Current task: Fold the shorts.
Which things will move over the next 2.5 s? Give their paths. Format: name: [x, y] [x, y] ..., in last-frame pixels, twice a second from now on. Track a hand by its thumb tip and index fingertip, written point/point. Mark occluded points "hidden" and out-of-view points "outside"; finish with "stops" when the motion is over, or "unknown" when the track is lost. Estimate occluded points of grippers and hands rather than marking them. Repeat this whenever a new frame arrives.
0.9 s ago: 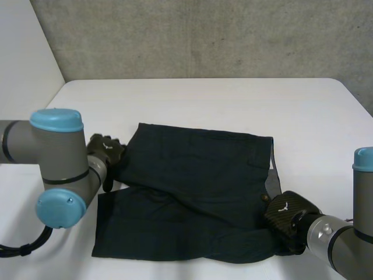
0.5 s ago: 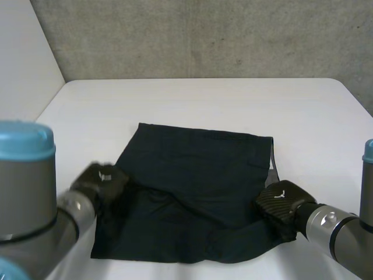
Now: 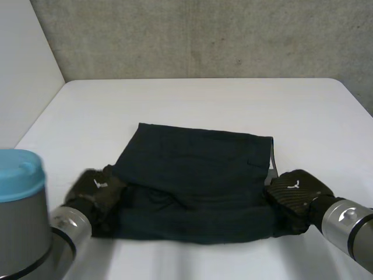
dark green shorts: [192, 187] [204, 204] [208, 189] [213, 177] [221, 181] [227, 184]
left robot hand: [111, 222]/[126, 190] [104, 236]/[125, 197] [129, 180]/[146, 132] [148, 139]/[161, 84] [143, 162]/[153, 105] [139, 181]/[146, 122]
right robot hand: [279, 210]/[266, 192] [306, 231]/[294, 216] [302, 183]/[290, 150] [301, 146]/[288, 101] [307, 152]/[297, 123] [312, 156]/[303, 141]

